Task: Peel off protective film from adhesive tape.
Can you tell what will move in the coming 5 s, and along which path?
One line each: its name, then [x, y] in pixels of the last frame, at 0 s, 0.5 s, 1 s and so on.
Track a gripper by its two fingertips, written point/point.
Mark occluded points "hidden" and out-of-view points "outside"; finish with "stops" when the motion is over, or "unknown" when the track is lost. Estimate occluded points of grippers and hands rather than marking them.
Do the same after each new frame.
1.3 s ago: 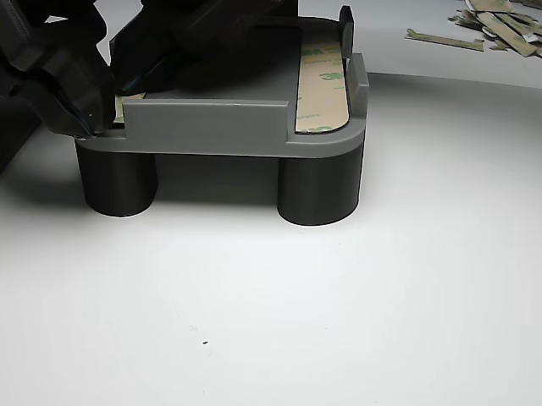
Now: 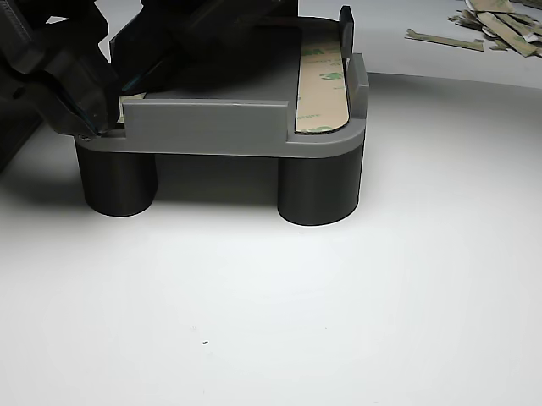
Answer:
left gripper: [95, 136]/[111, 129] [96, 135]/[112, 128] [97, 135]/[113, 128] [99, 135]/[115, 128] [100, 136]/[116, 129] [101, 137]/[117, 130] [95, 139]/[111, 131] [87, 142]/[102, 133] [89, 134]/[104, 125] [92, 123]/[108, 115] [92, 120]/[107, 112]

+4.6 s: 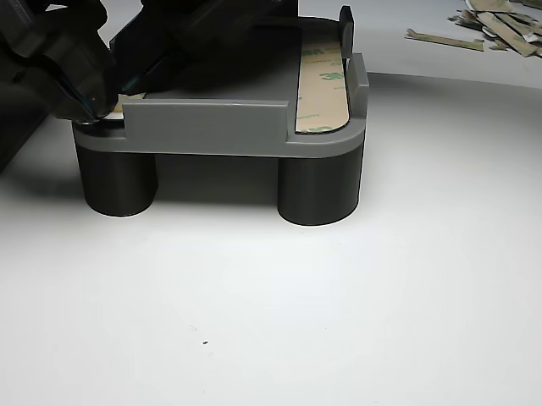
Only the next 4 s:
left gripper: [93, 121]/[109, 113] [91, 120]/[107, 112] [90, 122]/[106, 114] [90, 126]/[105, 118] [90, 130]/[105, 123] [71, 113]/[88, 106] [47, 91]/[66, 84] [33, 77]/[53, 70] outside

